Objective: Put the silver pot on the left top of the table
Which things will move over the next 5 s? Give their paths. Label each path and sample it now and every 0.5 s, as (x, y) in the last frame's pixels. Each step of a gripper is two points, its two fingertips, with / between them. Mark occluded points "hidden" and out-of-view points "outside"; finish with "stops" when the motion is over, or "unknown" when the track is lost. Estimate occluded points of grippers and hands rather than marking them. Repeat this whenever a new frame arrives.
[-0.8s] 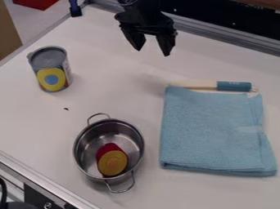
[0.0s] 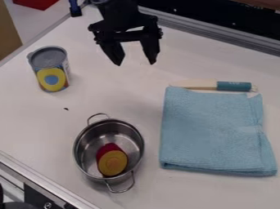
silver pot: (109, 151) (109, 151) (109, 151) (109, 151) (109, 151) (109, 151) (110, 151) (112, 139) (121, 95) (149, 58) (147, 50)
red and yellow toy fruit: (112, 160) (112, 160) (112, 160) (112, 160) (112, 160) (113, 160) (115, 159) (117, 147) (127, 100) (155, 57) (151, 47)
black robot gripper: (119, 65)/(152, 64) (72, 93)/(104, 96) (53, 116)/(85, 123) (52, 133)/(82, 143) (57, 143)/(87, 154) (65, 149)/(93, 161) (74, 154)/(92, 164) (81, 147)/(85, 151) (91, 106)/(96, 107) (119, 70)/(125, 66) (120, 62)/(126, 57)

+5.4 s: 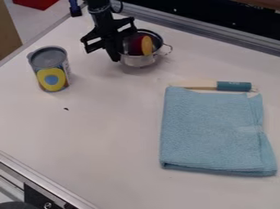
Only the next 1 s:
black robot gripper: (115, 62)/(122, 55) (116, 62)/(125, 56) (108, 58)/(133, 45)

